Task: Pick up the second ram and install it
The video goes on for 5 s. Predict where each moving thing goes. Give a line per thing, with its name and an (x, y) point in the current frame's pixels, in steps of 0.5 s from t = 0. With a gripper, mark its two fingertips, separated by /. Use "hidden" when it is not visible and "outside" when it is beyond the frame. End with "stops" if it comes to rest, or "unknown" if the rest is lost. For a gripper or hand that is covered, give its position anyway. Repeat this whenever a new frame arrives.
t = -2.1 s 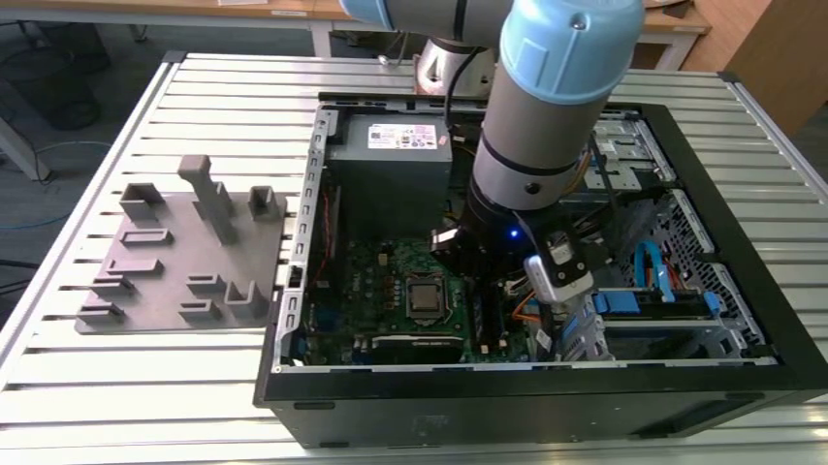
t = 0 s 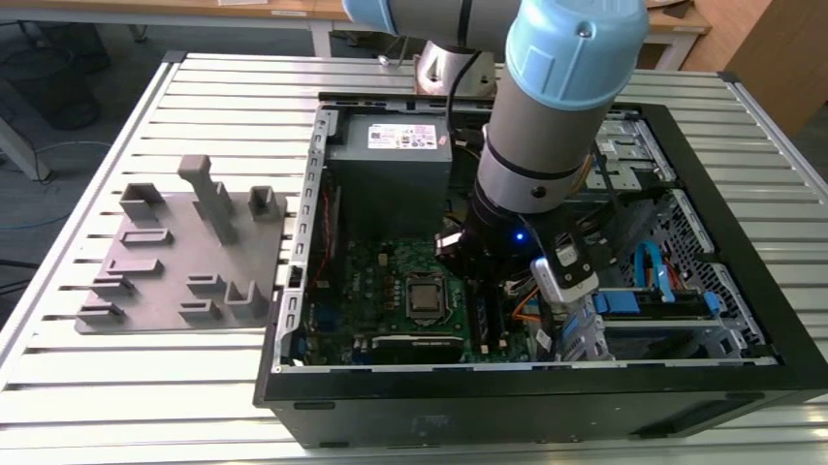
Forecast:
gripper: (482, 292)/(479, 292) (482, 293)/(479, 293) (482, 293)/(479, 293) (488, 293)/(474, 293) (489, 290)/(474, 290) (492, 283)/(477, 282) (491, 276)/(482, 276) (487, 274)/(487, 274) (486, 264)/(485, 264) stops

